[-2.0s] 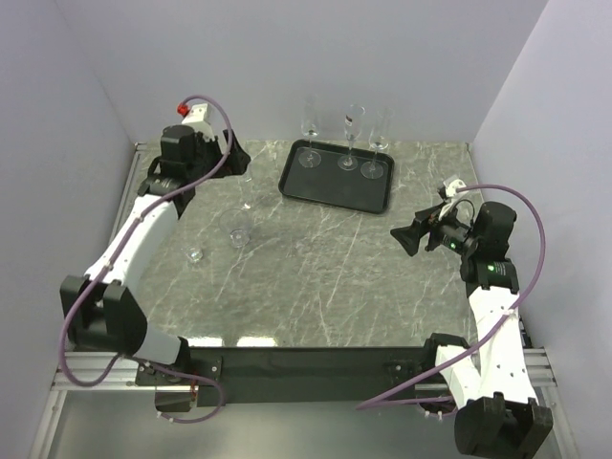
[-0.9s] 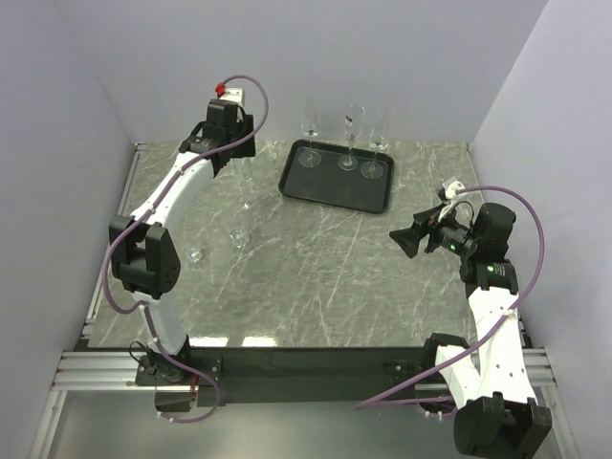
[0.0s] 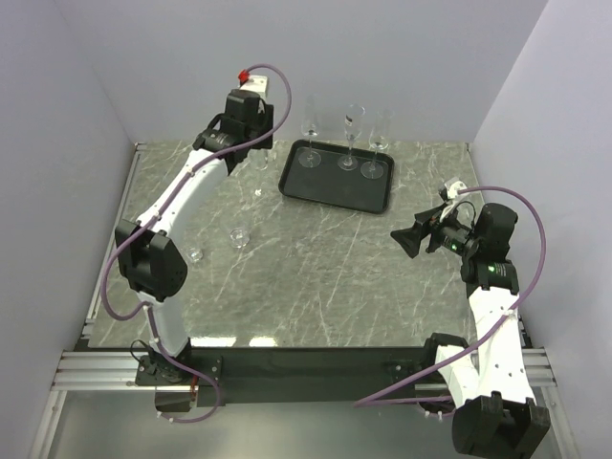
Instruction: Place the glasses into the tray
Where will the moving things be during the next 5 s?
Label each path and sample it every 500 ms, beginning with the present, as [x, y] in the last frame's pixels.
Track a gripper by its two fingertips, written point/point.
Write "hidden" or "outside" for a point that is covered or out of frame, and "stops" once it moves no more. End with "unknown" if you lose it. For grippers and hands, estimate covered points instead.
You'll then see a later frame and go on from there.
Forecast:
clear champagne flute: [260, 160] [275, 155] [290, 150] [297, 149] stops
robot's left gripper: [251, 133]/[268, 135] [264, 112]/[282, 115] [280, 126]/[297, 129] [290, 130]/[306, 132] [291, 126]/[307, 127] stops

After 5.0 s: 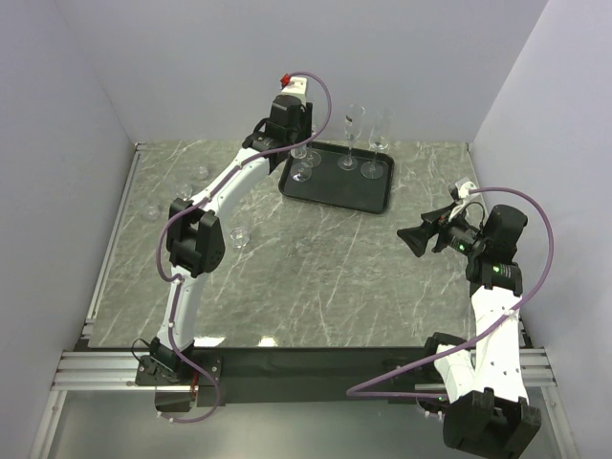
robot's left gripper: [291, 125]/[307, 127] [290, 125]/[309, 127] [289, 125]/[310, 127] [287, 124]/[311, 126] [288, 123]/[308, 125] [290, 122]/[306, 124] [288, 125]/[304, 127] [287, 125]/[306, 127] [285, 125]/[309, 127] [273, 117]/[305, 121] [218, 149]/[253, 152]

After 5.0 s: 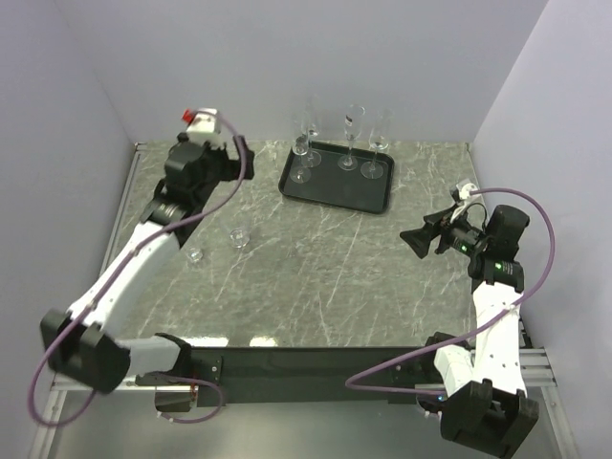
large clear tumbler: [238, 229] [238, 229] [238, 229] [238, 229] [238, 229] [238, 230] [238, 232] [240, 231] [259, 215] [287, 198] [321, 182]
robot's left gripper: [218, 149]/[253, 152] [191, 199]/[227, 201] [177, 203]/[214, 201] [169, 205]/[207, 202] [158, 207]/[197, 201] stops
robot's right gripper: [401, 232]/[423, 218] [378, 238]/[395, 217] [320, 244]/[328, 218] [264, 232]/[274, 211] [241, 210]/[260, 202] [236, 220]/[248, 216] [240, 219]/[246, 217] [246, 225]/[248, 224] [253, 217]/[255, 216] [303, 184]/[304, 183] [333, 174]/[335, 173]

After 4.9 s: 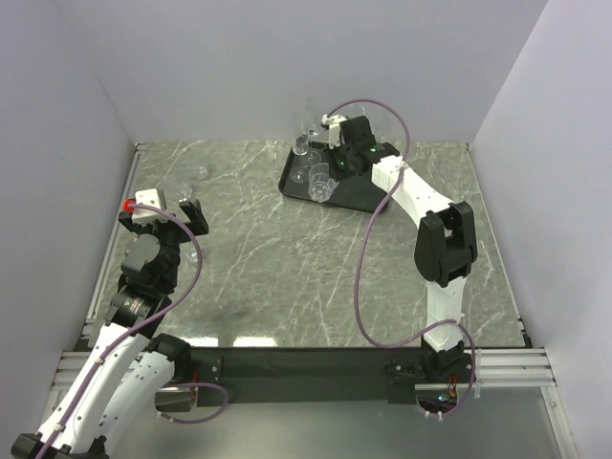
large clear tumbler: [320, 183] [323, 179] [324, 178] [324, 178] [324, 178] [324, 176] [323, 171] [322, 168] hidden hidden [327, 162]
robot's right gripper: [331, 175]/[332, 175] [335, 172]/[336, 171] [334, 171]/[337, 170] [332, 168]/[338, 165] [334, 162]/[340, 159] [333, 188]/[333, 187] [324, 194]/[325, 193] [322, 193]/[322, 192] [324, 183]/[324, 183] [329, 174]/[330, 173] [335, 188]/[335, 187]

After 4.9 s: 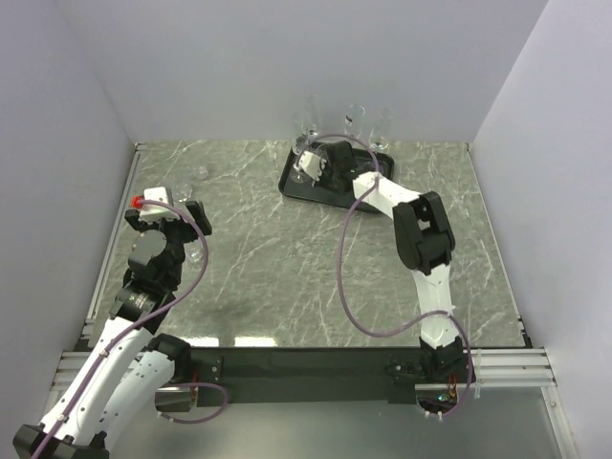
small clear tumbler: [193, 251] [193, 251] [193, 251] [193, 251] [193, 251] [199, 248] [221, 238] hidden hidden hidden hidden
robot's left gripper: [161, 207]/[200, 202] [166, 209]/[204, 203] [182, 227]/[212, 212] [187, 235]/[214, 216] [192, 241]/[209, 230] [198, 238]/[201, 236] [220, 228]/[221, 228] [268, 204]/[269, 204] [300, 185]/[300, 185] [310, 176]/[310, 176] [308, 180]/[308, 181]
robot's right gripper: [333, 183]/[333, 182] [341, 189]/[342, 187] [378, 231]/[385, 221] [384, 240]/[393, 230] stops

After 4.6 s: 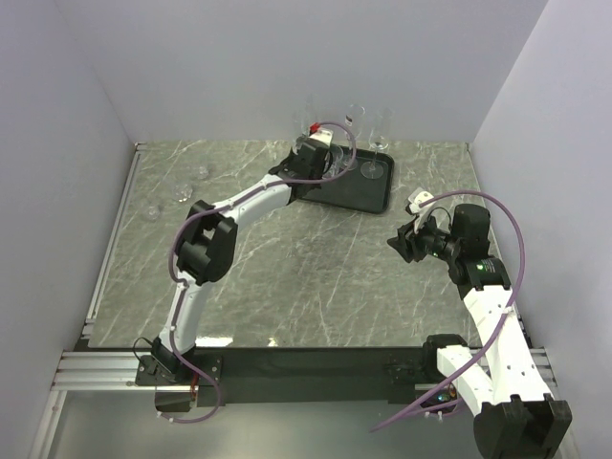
robot's left gripper: [311, 176]/[312, 176] [307, 182]/[307, 182] [304, 182]/[308, 184] [297, 179]/[310, 184] [287, 168]/[309, 175] [248, 181]/[278, 187] [174, 197]/[202, 185] [154, 215]/[172, 193] [145, 219]/[154, 196] [144, 210]/[146, 198] [144, 216]/[147, 204]

